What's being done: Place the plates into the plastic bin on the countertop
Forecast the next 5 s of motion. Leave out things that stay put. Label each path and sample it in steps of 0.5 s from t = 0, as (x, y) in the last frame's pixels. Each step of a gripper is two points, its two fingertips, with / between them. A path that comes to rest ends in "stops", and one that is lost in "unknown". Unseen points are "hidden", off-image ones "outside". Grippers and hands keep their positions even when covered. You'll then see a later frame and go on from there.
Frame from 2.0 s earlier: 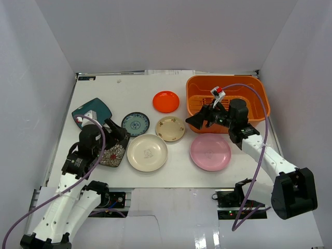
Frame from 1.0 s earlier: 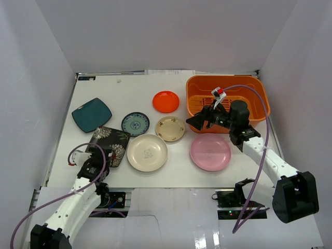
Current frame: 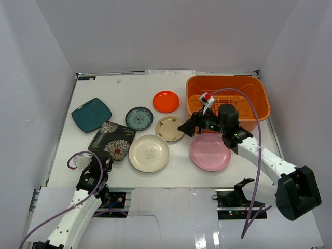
black floral square plate: (112, 141) (113, 142) (110, 139) (114, 133) (135, 119) (173, 100) (206, 99) (221, 105) (220, 108) stops
robot's left gripper: (107, 156)/(108, 155) (105, 154)/(105, 153) (101, 150)/(101, 149) (103, 144)/(103, 143) (107, 134)/(111, 130) (121, 109)/(129, 101) (92, 121)/(100, 109) (83, 138)/(89, 125) (77, 134)/(83, 123) (82, 125)/(83, 122) (88, 128)/(89, 127)
robot's right gripper: (177, 128)/(185, 122) (148, 142)/(157, 135) (130, 133)/(140, 128) (128, 133)/(135, 129) (144, 116)/(144, 116) (202, 92)/(202, 92) (236, 100)/(236, 100) (235, 108)/(237, 108) (229, 99)/(243, 106) (222, 99)/(233, 103) (188, 110)/(197, 107)

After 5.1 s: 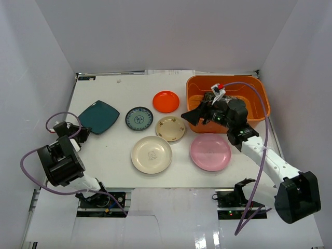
teal square plate: (99, 117) (99, 117) (97, 111) (120, 110) (144, 119) (147, 117) (178, 94) (218, 90) (222, 103) (222, 107) (222, 107)
robot's left gripper: (90, 129)/(90, 128) (91, 128)/(91, 127) (83, 120)/(83, 119) (111, 117)/(111, 116) (125, 119)/(125, 119) (127, 117)/(127, 117) (136, 115)/(136, 112) (128, 123)/(134, 118) (125, 144)/(134, 137) (124, 151)/(135, 145) (129, 156)/(138, 152)
robot's right gripper: (182, 114)/(190, 111) (165, 119)/(173, 114) (150, 121)/(159, 116) (147, 104)/(157, 100) (157, 115)/(164, 113) (162, 110)/(162, 110) (195, 93)/(195, 93) (235, 94)/(236, 94) (235, 102)/(237, 104) (231, 98)/(244, 106) (204, 110)/(212, 109)

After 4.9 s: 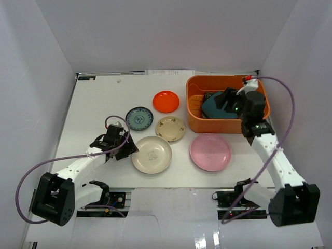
pink plate: (211, 152) (211, 152) (206, 148) (205, 117) (228, 92) (223, 105) (223, 105) (223, 105) (223, 105) (223, 105) hidden
large cream plate: (151, 155) (150, 148) (148, 137) (148, 127) (154, 123) (167, 113) (184, 104) (214, 92) (223, 102) (224, 104) (224, 104)
robot's left gripper: (127, 155)/(138, 150) (132, 152)/(132, 152) (128, 137)/(128, 137) (127, 129)/(127, 129) (133, 130)/(133, 130) (147, 116)/(147, 116) (162, 106)/(162, 106) (128, 115)/(142, 109) (119, 130)/(129, 122) (128, 123)/(128, 123) (127, 119)/(127, 119)
robot's right gripper: (215, 98)/(226, 99) (190, 156)/(203, 151) (193, 157)/(194, 156) (182, 129)/(182, 129) (215, 91)/(215, 91) (203, 92)/(219, 91) (198, 103)/(202, 103) (232, 94)/(233, 95) (232, 99)/(243, 106) (192, 107)/(203, 106) (160, 118)/(172, 112)

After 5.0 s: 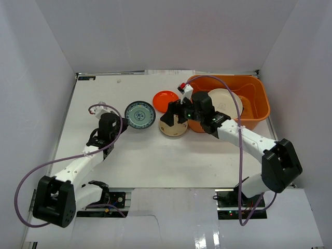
small blue patterned plate: (140, 115) (155, 119) (201, 93) (222, 105) (224, 105) (225, 105) (225, 105) (225, 105) (225, 105) (225, 105) hidden
small beige flowered plate: (173, 124) (173, 124) (173, 124) (173, 124) (173, 125) (162, 123) (173, 116) (196, 94) (224, 98) (224, 105) (224, 105)
small orange plate: (166, 102) (166, 102) (166, 102) (166, 102) (166, 102) (166, 102) (166, 102) (166, 102) (167, 102) (169, 103) (156, 114)
robot's left gripper: (126, 120)/(126, 120) (139, 120)/(139, 120) (146, 121)/(153, 117) (157, 128)/(164, 125) (159, 125)/(159, 125) (147, 125)/(147, 125) (151, 123)/(151, 123) (154, 105)/(161, 102) (151, 110)/(160, 106) (156, 105)/(156, 105) (143, 117)/(143, 117)
robot's right gripper: (161, 118)/(173, 112) (160, 116)/(170, 113) (207, 92)/(207, 92) (230, 95)/(241, 102) (214, 95)/(227, 98) (175, 115)/(188, 109) (176, 115)/(177, 115) (209, 93)/(209, 93) (233, 98)/(240, 102) (211, 96)/(222, 98) (173, 111)/(186, 105)

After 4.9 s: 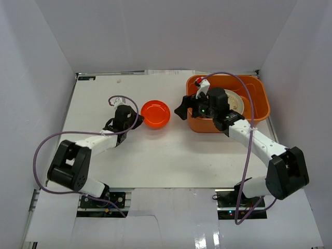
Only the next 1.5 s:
small orange plate: (155, 114) (163, 116) (211, 90) (223, 105)
robot's left gripper: (143, 117)/(143, 117) (149, 119)/(149, 119) (143, 114)/(154, 111) (133, 124)/(146, 123)
robot's right gripper: (175, 111)/(188, 106) (173, 110)/(174, 110) (223, 90)/(223, 90) (232, 96)/(244, 104)

